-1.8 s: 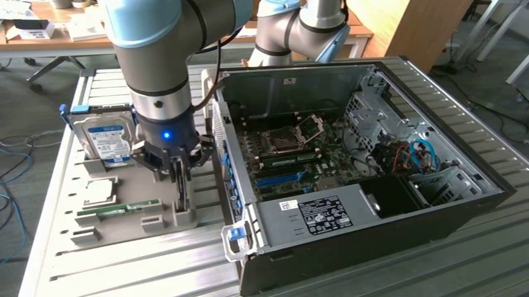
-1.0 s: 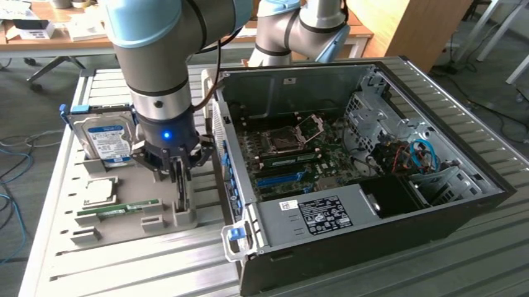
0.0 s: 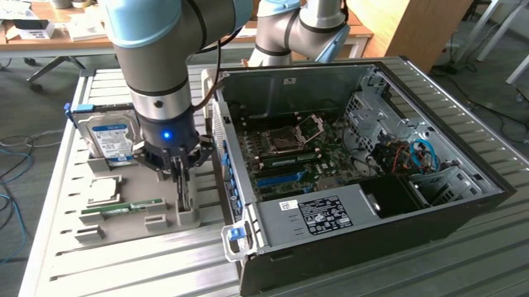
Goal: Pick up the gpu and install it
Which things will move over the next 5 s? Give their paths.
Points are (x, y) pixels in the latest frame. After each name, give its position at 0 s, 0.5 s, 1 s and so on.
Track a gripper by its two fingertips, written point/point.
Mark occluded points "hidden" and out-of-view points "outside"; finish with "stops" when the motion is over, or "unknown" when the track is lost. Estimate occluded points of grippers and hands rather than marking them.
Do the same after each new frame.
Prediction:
graphics card: (183, 180) (183, 180) (183, 180) (183, 180) (183, 180) (183, 179) (182, 177) (181, 173) (180, 168) (178, 163) (177, 156)
gripper: (186, 179)/(177, 180) (186, 179)/(177, 180) (186, 179)/(177, 180) (186, 179)/(177, 180) (186, 179)/(177, 180) (186, 178)/(177, 179) (186, 175)/(177, 177) (185, 172)/(176, 173) (184, 167)/(175, 168) (183, 161)/(174, 162) (182, 153)/(172, 154)

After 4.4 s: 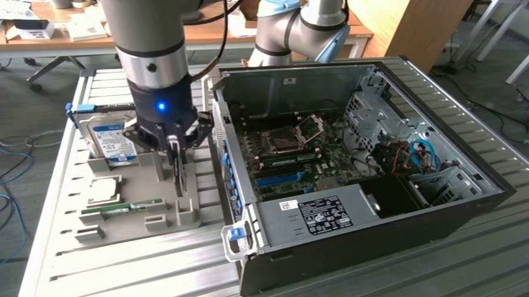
graphics card: (179, 164) (178, 157) (176, 149) (175, 142) (173, 133) (172, 125) (170, 116) (169, 107) (168, 103) stops
gripper: (184, 162)/(174, 163) (182, 155)/(172, 156) (181, 147)/(171, 148) (180, 139)/(169, 140) (179, 131)/(168, 133) (177, 122)/(166, 123) (176, 114)/(164, 115) (175, 107)/(163, 108) (174, 102)/(162, 103) stops

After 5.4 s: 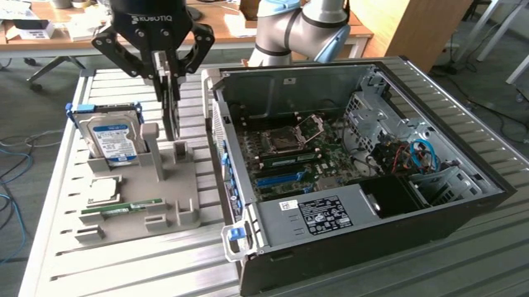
graphics card: (169, 99) (177, 98) (186, 98) (197, 97) (209, 96) (221, 95) (233, 95) (246, 94) (257, 93) (269, 92) (283, 91)
gripper: (175, 100)/(163, 101) (182, 99)/(170, 100) (191, 98)/(179, 99) (202, 97)/(190, 98) (212, 96)/(201, 97) (224, 95)/(213, 96) (236, 94)/(225, 95) (248, 93)/(238, 94) (261, 92)/(250, 93) (272, 91)/(262, 91) (284, 90)/(274, 90)

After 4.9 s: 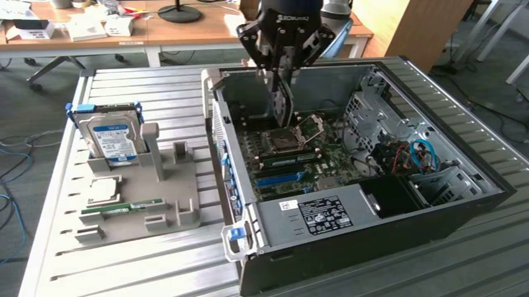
graphics card: (280, 92) (293, 90) (306, 89) (317, 88) (326, 87) (335, 86) (344, 84) (351, 83) (355, 83) stops
gripper: (282, 90)/(272, 91) (294, 89)/(284, 89) (306, 88)/(297, 88) (318, 87)/(309, 87) (330, 85)/(321, 86) (342, 84)/(333, 85) (352, 83)/(344, 84) (356, 83)/(348, 84) (361, 83)/(353, 83) stops

